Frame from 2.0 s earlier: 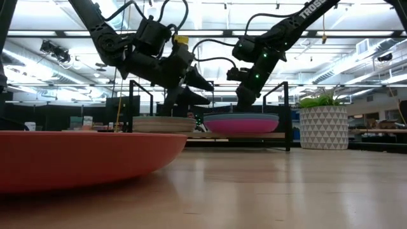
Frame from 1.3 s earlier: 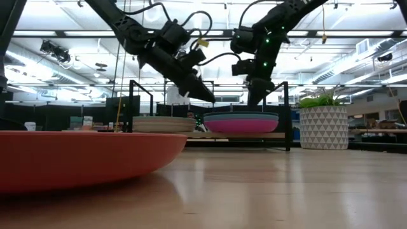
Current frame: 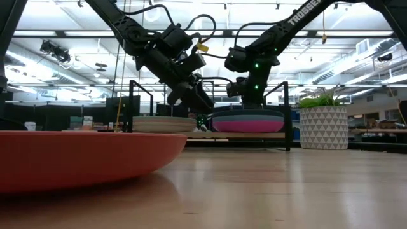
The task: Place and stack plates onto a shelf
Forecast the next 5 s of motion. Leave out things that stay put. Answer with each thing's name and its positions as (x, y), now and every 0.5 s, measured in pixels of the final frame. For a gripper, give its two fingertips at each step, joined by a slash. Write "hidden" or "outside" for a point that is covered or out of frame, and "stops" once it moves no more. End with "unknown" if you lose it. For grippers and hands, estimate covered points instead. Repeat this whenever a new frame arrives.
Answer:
peach plate: hidden hidden hidden hidden hidden (246, 111) (246, 106) (246, 100) stops
dark green plate: (248, 116) (246, 116) (245, 116) (245, 116) (246, 116) (246, 114) (246, 111) (247, 109) stops
robot's left gripper: (213, 105)/(211, 110) (212, 107)/(209, 111) (211, 107)/(208, 112) (212, 107)/(209, 112) (212, 107)/(209, 111) (211, 107)/(209, 112) (220, 99)/(217, 104) (219, 91)/(217, 98) (222, 83)/(221, 88) (227, 87)/(226, 88) (227, 93)/(226, 94)
robot's right gripper: (247, 123)/(247, 122) (245, 121)/(245, 120) (244, 117)/(244, 117) (241, 116)/(242, 115) (240, 121)/(239, 119) (241, 121)/(241, 121) (243, 125)/(243, 124) stops

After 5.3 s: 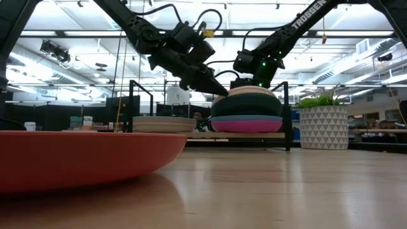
red plate: (48, 161) (48, 161) (48, 161) (48, 161) (48, 161) (48, 161) (48, 161) (48, 161) (48, 161) (48, 161) (58, 147)
peach plate: (245, 99) (240, 92) (223, 85) (189, 102) (168, 110) (166, 116) stops
dark green plate: (246, 107) (240, 118) stops
robot's left gripper: (226, 93)/(226, 93) (227, 90)/(227, 90) (217, 76)/(217, 76) (188, 97)/(188, 97) (176, 104)/(176, 104) (179, 108)/(181, 109) (185, 104)/(188, 106) (181, 113)/(184, 115) (182, 90)/(179, 85) (158, 119)/(148, 112) (145, 148)/(140, 145)
robot's right gripper: (241, 124)/(241, 124) (241, 95)/(241, 95) (247, 65)/(247, 66) (247, 54)/(247, 54) (248, 59)/(248, 59) (247, 57)/(247, 57) (249, 73)/(248, 73) (248, 76)/(248, 76) (250, 81)/(249, 81) (247, 78)/(246, 79) (246, 76)/(245, 76)

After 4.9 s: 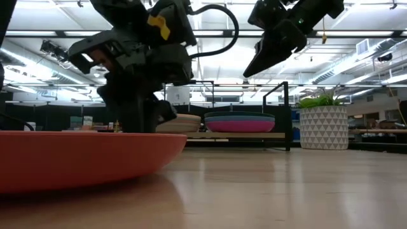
red plate: (48, 161) (100, 92) (151, 66) (182, 65) (196, 69) (214, 83) (233, 98) (236, 100) (238, 108) (239, 115) (239, 115)
robot's left gripper: (148, 148)/(140, 142) (152, 121)/(152, 121) (178, 105)/(178, 105) (191, 100)/(191, 100) (194, 88)/(194, 81) (190, 54)/(191, 48) (172, 57)/(173, 51) (172, 58)/(172, 52) (171, 59)/(172, 52) (172, 58)/(172, 50) (170, 50)/(167, 42)
robot's right gripper: (246, 75)/(245, 76) (250, 67)/(246, 66) (256, 74)/(239, 61) (223, 98)/(212, 79) (223, 96)/(220, 90) (224, 99)/(223, 94) (244, 110)/(243, 105) (244, 115)/(242, 103) (242, 105)/(240, 96) (244, 103)/(242, 96) (236, 92)/(236, 89)

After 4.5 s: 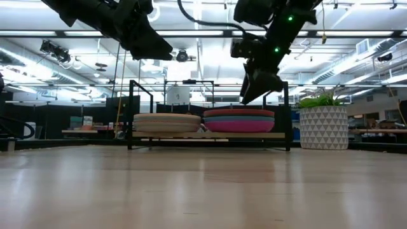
robot's left gripper: (172, 58)/(172, 50) (170, 50)/(167, 42) (151, 49)/(144, 39) (130, 57)/(122, 50) (117, 68)/(109, 64) (117, 65)/(111, 60) (117, 60)/(111, 53) stops
robot's right gripper: (244, 103)/(242, 96) (236, 92)/(236, 89) (259, 63)/(258, 66) (283, 61)/(281, 66) (297, 62)/(293, 68) (304, 67)/(300, 73) (300, 70)/(299, 75) stops

